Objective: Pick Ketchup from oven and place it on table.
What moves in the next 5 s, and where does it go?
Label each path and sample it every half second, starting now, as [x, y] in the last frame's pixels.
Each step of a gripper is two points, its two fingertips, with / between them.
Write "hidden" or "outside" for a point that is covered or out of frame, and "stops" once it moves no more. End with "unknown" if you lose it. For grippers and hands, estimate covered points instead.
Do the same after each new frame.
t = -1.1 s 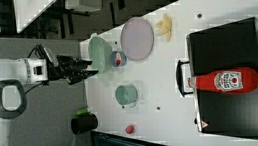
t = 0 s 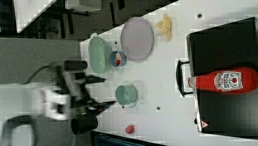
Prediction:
red ketchup bottle: [227, 81] [227, 81] [227, 81] [227, 80] [225, 82] [210, 84] [184, 84] [157, 84] [143, 84] [154, 84] [157, 85]
black robot gripper: [106, 80]/[117, 102] [162, 70]/[170, 99] [196, 68]/[201, 96] [211, 71]/[214, 94] [220, 74]/[221, 93] [207, 76]/[209, 95] [181, 77]/[184, 92] [155, 77]/[159, 89] [142, 78]/[146, 87] [150, 75]/[155, 86] [147, 69]/[155, 83]

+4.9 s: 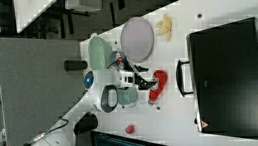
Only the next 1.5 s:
black robot gripper: [149, 69]/[157, 83] [130, 68]/[138, 83] [108, 67]/[115, 84] [86, 66]/[93, 85]

